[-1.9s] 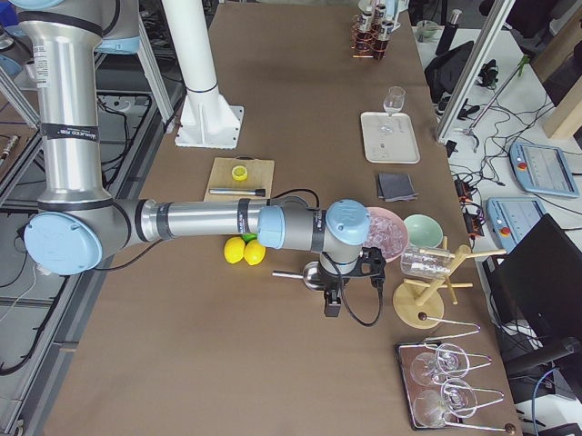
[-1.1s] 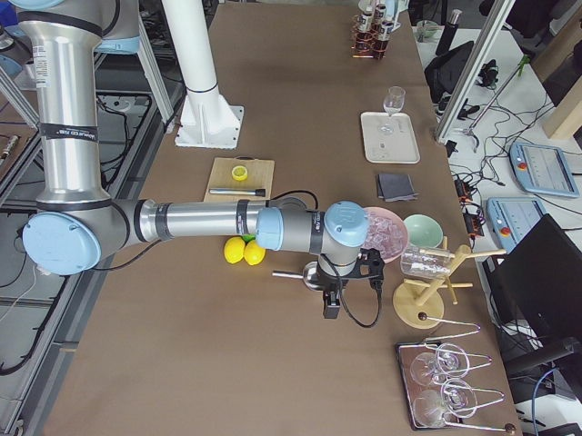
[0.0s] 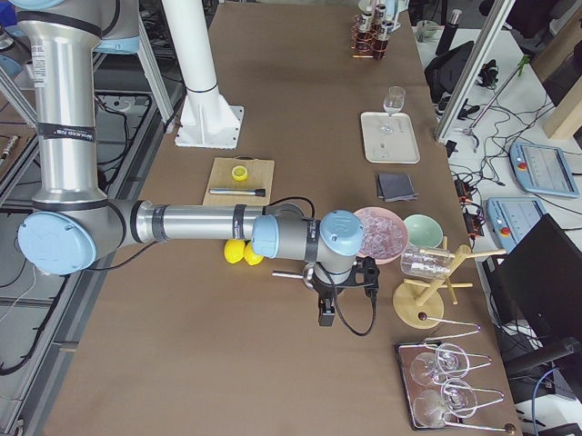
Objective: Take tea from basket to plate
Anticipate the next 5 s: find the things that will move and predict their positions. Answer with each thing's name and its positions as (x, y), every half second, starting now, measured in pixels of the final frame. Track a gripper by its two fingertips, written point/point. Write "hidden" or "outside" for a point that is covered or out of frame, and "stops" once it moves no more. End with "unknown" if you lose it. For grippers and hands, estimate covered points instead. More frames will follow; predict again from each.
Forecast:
robot's left gripper: outside/(321, 1) outside/(321, 1) outside/(321, 1) outside/(320, 1) outside outside outside outside outside outside outside
robot's right gripper: (322, 287)/(323, 320) (321, 289)/(322, 321) (320, 290)/(321, 323) (320, 291)/(321, 324) (320, 298)/(320, 331) (328, 289)/(333, 321) (333, 255)/(346, 282) (332, 223)/(350, 245) (335, 191)/(355, 209) (342, 164)/(363, 178) (342, 141)/(364, 152)

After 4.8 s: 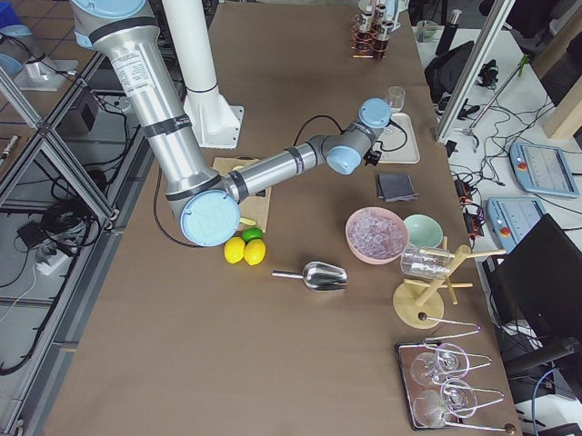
copper wire basket: (369, 35) (369, 34) (367, 33) (353, 32) (339, 34) (326, 59) (313, 80) (306, 92) (298, 105) stops
tea bottle with white cap: (383, 38) (382, 38) (380, 37) (364, 37) (349, 41) (336, 68) (325, 92) (316, 106) (307, 121) stops
tea bottle with white cap: (364, 29) (363, 28) (361, 27) (346, 25) (330, 28) (317, 53) (305, 75) (296, 89) (287, 102) stops
tea bottle with white cap: (376, 23) (376, 22) (375, 21) (363, 19) (350, 22) (336, 47) (325, 68) (317, 81) (310, 93) stops
robot's left gripper: outside outside outside outside outside (336, 17)/(342, 15) (326, 41)/(332, 39) (309, 65)/(314, 64) (305, 77)/(311, 76) stops
robot's right gripper: (343, 151)/(365, 163) (337, 132)/(360, 141) (326, 122)/(350, 127) (327, 110)/(351, 113) (327, 105)/(351, 107) (327, 102)/(351, 104) (327, 101)/(351, 102) (327, 100)/(351, 101) stops

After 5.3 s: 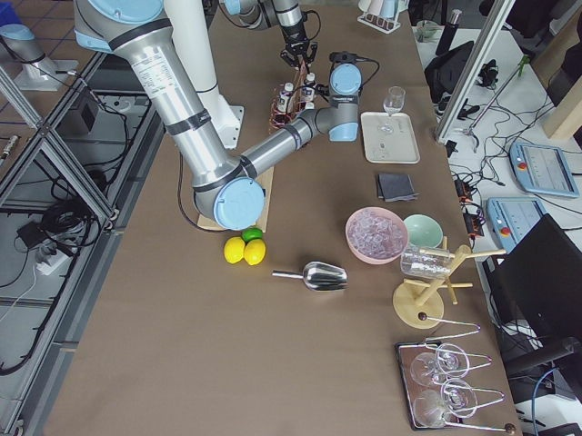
copper wire basket: (295, 107) (294, 107) (294, 107) (294, 107) (294, 107) (294, 107) (294, 107) (294, 107) (295, 107) (304, 100) (312, 93)
tea bottle with white cap: (305, 123) hidden hidden hidden hidden hidden hidden hidden (325, 98) (361, 99) (397, 100)
tea bottle with white cap: (284, 105) (284, 105) (284, 105) (284, 105) (284, 105) (284, 105) (284, 105) (285, 105) (286, 105) (294, 96) (303, 88)
tea bottle with white cap: (307, 95) hidden hidden hidden hidden hidden hidden hidden hidden hidden (329, 79)
robot's left gripper: (304, 77)/(309, 76) (303, 77)/(309, 75) (303, 77)/(309, 76) (303, 77)/(309, 76) (303, 77)/(309, 76) (303, 77)/(308, 76) (303, 77)/(309, 76) (304, 77)/(309, 76) (304, 77)/(309, 76) (304, 76)/(309, 75) (311, 52)/(317, 51)
robot's right gripper: (323, 94)/(348, 96) (311, 90)/(335, 92) (305, 94)/(328, 97) (298, 99)/(321, 102) (294, 102)/(315, 106) (294, 103)/(312, 106) (299, 103)/(307, 104) (302, 92)/(311, 94) (322, 67)/(330, 70) (355, 58)/(364, 60) (400, 67)/(409, 70)

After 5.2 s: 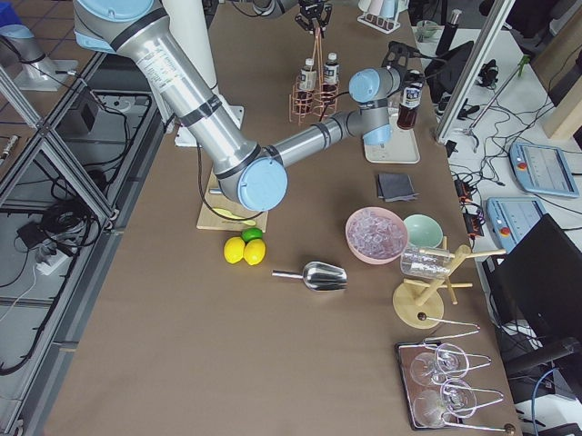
copper wire basket: (315, 91) (340, 72) (365, 53) (383, 36) (382, 28) (383, 30) (383, 33) (383, 36) stops
tea bottle with white cap: (410, 100) (405, 112) (399, 124) (395, 132) stops
tea bottle with white cap: (306, 85) (331, 67) (357, 49) (375, 33) (375, 25) (376, 26) (376, 28) (376, 31) stops
tea bottle with white cap: (329, 79) (353, 61) (376, 43) (392, 27) (390, 19) (391, 21) (392, 23) (391, 26) stops
robot's left gripper: (318, 42)/(324, 41) (340, 29)/(345, 28) (374, 10)/(379, 9) outside outside outside outside outside outside outside outside/(339, 0)
robot's right gripper: (412, 74)/(420, 78) (417, 95)/(424, 99) (410, 106)/(416, 111) (400, 110)/(406, 115) (396, 107)/(404, 114) (398, 96)/(415, 110) (389, 114)/(406, 130) (362, 139)/(376, 158) (340, 176)/(349, 199) (334, 214)/(332, 240) (331, 255)/(323, 282)

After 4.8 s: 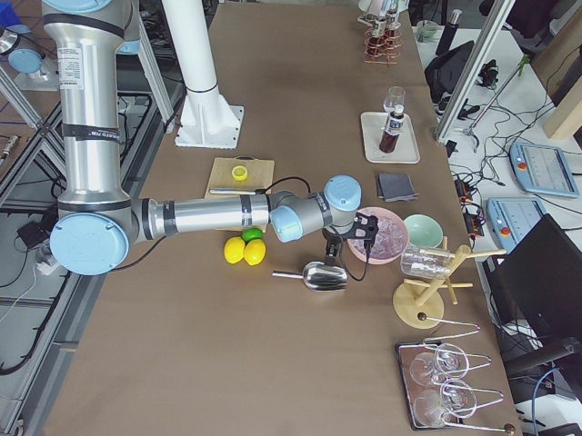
robot's left gripper: outside outside/(332, 3) outside/(325, 5) outside/(321, 5) stops
robot's right gripper: (335, 236)/(330, 262) (319, 272)/(309, 298) (316, 279)/(304, 305) (314, 286)/(307, 316) (311, 293)/(306, 324) stops

